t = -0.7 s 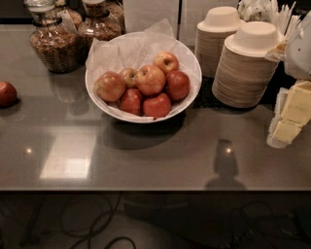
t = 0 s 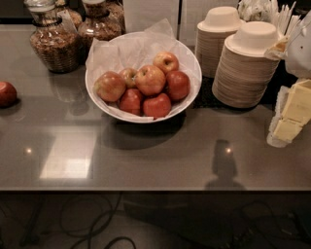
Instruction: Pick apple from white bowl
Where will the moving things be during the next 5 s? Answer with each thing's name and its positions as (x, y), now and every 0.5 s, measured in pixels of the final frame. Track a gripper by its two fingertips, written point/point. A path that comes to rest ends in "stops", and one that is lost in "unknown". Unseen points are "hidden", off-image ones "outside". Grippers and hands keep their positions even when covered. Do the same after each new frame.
robot gripper with yellow fingers: (275, 143)/(265, 54) (278, 154)/(261, 55) (278, 165)/(251, 53) (256, 153)/(233, 49) (235, 143)/(215, 45) (215, 133)/(198, 41) (194, 123)/(181, 37) (186, 113)/(179, 36) (177, 109)/(173, 40) (168, 109)/(166, 45) (160, 107)/(159, 47)

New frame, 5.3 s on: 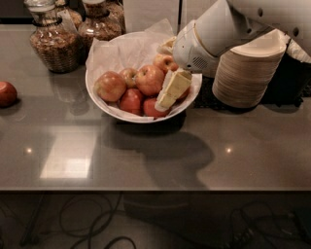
red-yellow apple: (150, 80) (150, 80) (150, 80) (149, 80) (149, 80) (149, 80) (148, 80) (142, 76) (125, 61) (127, 60) (136, 54)
robot gripper with yellow fingers: (159, 108)/(157, 50) (154, 108)/(153, 56) (153, 108)/(151, 58) (151, 105)/(150, 61) (150, 102)/(150, 63) (147, 98)/(149, 65) (146, 96)/(148, 67) (141, 93)/(142, 62) (125, 82)/(125, 45) (127, 81)/(128, 44) (134, 76)/(135, 36)

